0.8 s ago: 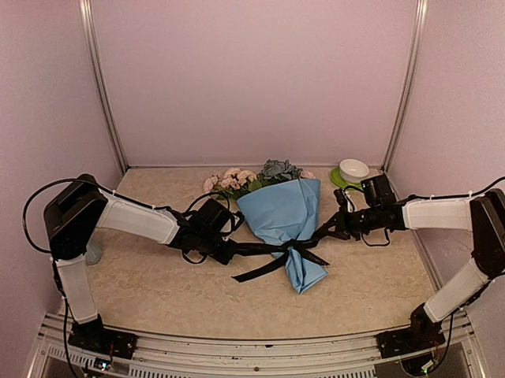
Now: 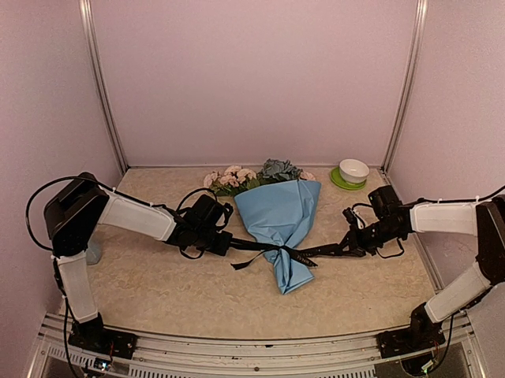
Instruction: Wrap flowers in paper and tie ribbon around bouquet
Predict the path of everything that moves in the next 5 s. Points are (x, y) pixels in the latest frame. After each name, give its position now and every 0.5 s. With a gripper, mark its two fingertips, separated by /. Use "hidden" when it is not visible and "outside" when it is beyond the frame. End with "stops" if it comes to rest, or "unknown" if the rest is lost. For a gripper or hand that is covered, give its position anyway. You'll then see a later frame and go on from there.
robot's left gripper: (226, 244)/(226, 244) (226, 244)/(226, 244) (226, 245)/(226, 245) (228, 247)/(229, 247) (233, 252)/(233, 252) stops
robot's right gripper: (336, 252)/(336, 252) (344, 258)/(344, 258) (349, 262)/(349, 262) (344, 257)/(352, 261) (322, 225)/(337, 229) (303, 236)/(313, 245) (302, 248)/(303, 248) (316, 247)/(316, 248) (320, 266)/(320, 266) (314, 256)/(325, 256) (317, 237)/(334, 240)

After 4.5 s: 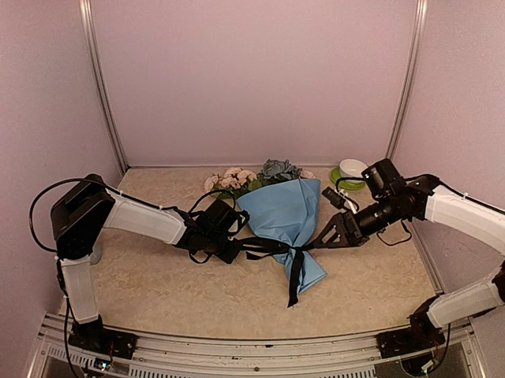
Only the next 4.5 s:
black ribbon: (282, 257) (284, 257) (285, 257) (288, 257) (290, 257) (283, 257) (276, 255) (272, 255) (261, 256) (259, 255)
robot's left gripper: (234, 249)/(234, 250) (234, 249)/(234, 249) (234, 249)/(234, 249) (228, 250)/(228, 250) (229, 252)/(229, 252) (224, 250)/(229, 252) (198, 230)/(224, 238) (196, 227)/(220, 234) (195, 230)/(218, 237) (171, 212)/(200, 214)
robot's right gripper: (315, 245)/(327, 246) (316, 237)/(333, 240) (313, 245)/(317, 245) (325, 242)/(325, 242) (334, 251)/(334, 252) (330, 255)/(333, 256) (331, 231)/(342, 231) (318, 234)/(323, 233) (285, 253)/(290, 251) (371, 189)/(392, 194)

